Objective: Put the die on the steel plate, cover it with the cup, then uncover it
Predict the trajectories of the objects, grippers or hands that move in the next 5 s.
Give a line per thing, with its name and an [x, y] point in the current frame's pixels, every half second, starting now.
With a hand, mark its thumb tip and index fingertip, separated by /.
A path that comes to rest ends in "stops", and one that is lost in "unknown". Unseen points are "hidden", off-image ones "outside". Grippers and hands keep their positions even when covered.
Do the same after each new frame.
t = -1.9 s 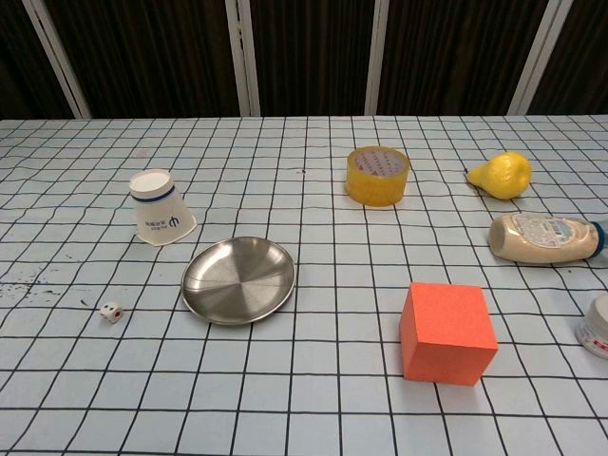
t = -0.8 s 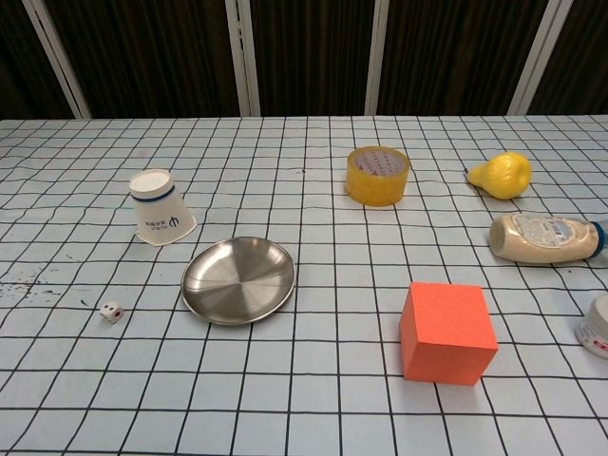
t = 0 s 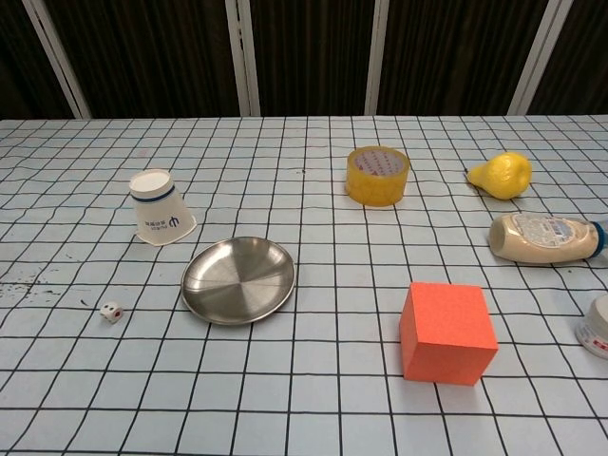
small white die: [111, 312] [111, 312] [111, 312] [111, 312] [111, 312] [111, 312] [112, 311] [110, 310] [143, 325] [207, 297] [230, 271]
robot hand with orange thumb: outside [68, 287]/[96, 253] [77, 305]/[104, 272] [86, 320]/[112, 289] [99, 327]/[123, 298] [104, 322]/[120, 301] [108, 320]/[121, 303] [107, 319]/[119, 302] [140, 333]/[151, 314] [206, 304]/[215, 285] [229, 279]/[237, 260]

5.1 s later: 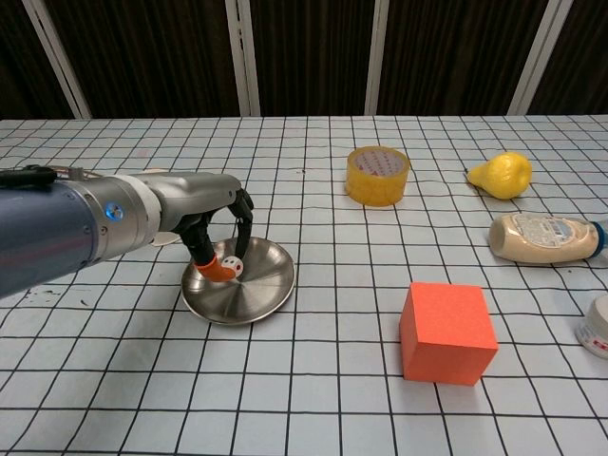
small white die: [232, 267] [218, 260] [243, 286] stops
robot hand with orange thumb: [232, 275]/[239, 256] [218, 269]/[225, 250] [219, 257]/[240, 208] [184, 177]/[206, 116] [99, 98]/[112, 32] [80, 131]/[93, 61] [105, 170]/[120, 111] [123, 184]/[137, 135] [132, 191]/[145, 146] [140, 195]/[152, 151] [154, 196]/[165, 157]

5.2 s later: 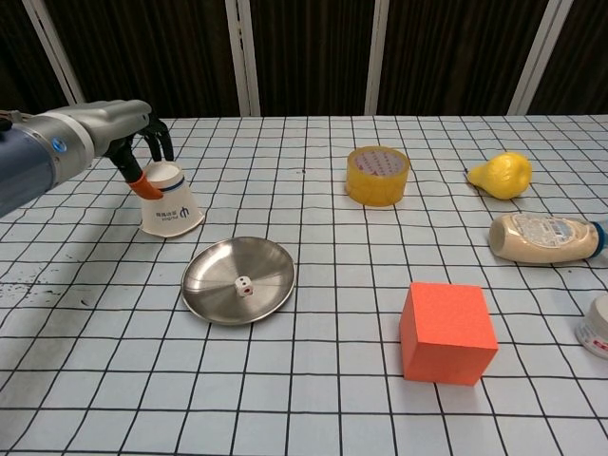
white paper cup with blue stripe: [169, 201] [172, 202] [187, 186] [234, 182] [266, 235] [242, 244] [243, 257] [250, 264] [247, 259] [251, 255] [258, 264]
robot hand with orange thumb: [160, 196]/[170, 160] [166, 199]/[176, 163] [181, 182]/[189, 146] [226, 175]/[234, 136] [255, 225]/[274, 183] [234, 236]/[254, 194] [234, 252]/[253, 210] [236, 260]/[256, 218] [231, 254]/[251, 211] [238, 252]/[259, 209] [247, 261]/[271, 219]

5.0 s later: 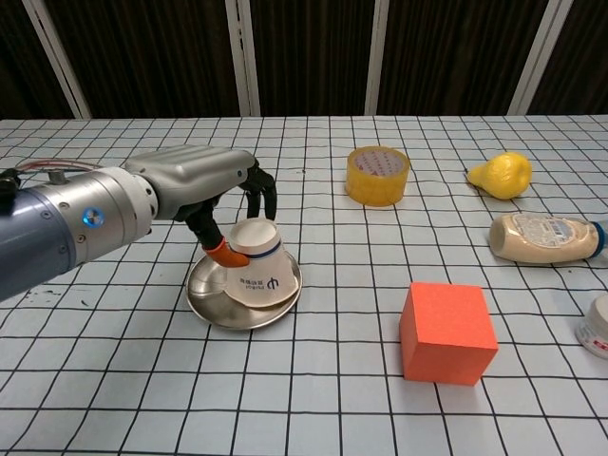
white paper cup with blue stripe: [258, 264] [241, 248] [242, 253] [254, 255] [246, 256] [248, 264] [251, 271] [250, 274] [253, 275] [253, 270] [240, 223]
round steel plate: [244, 285] [248, 289] [245, 287] [247, 287] [246, 287] [249, 290] [252, 294] stops
robot hand with orange thumb: [247, 261]/[271, 219] [229, 246]/[254, 204] [230, 254]/[258, 212] [243, 258]/[267, 216] [238, 269]/[261, 224] [242, 280]/[263, 233] [248, 289]/[264, 240] [249, 292]/[263, 242] [250, 294]/[268, 241] [248, 289]/[269, 235] [235, 243]/[253, 184]

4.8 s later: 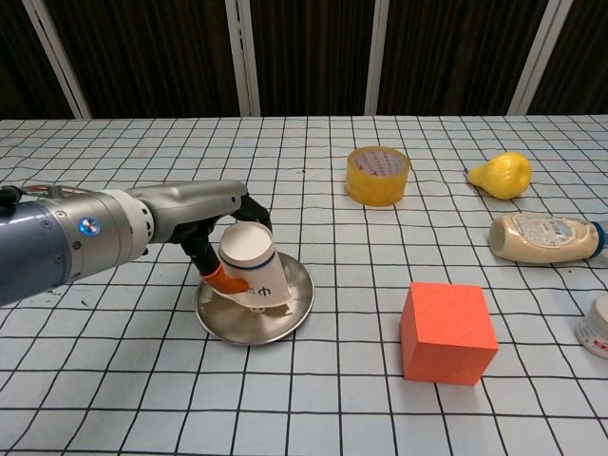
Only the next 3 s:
white paper cup with blue stripe: [252, 266] [223, 158] [70, 126] [68, 178] [89, 228] stops
robot hand with orange thumb: [246, 287]/[269, 232] [219, 178]/[230, 112] [70, 144]/[76, 87] [70, 192]/[68, 143] [89, 241]/[91, 192] [85, 233]/[105, 175] outside

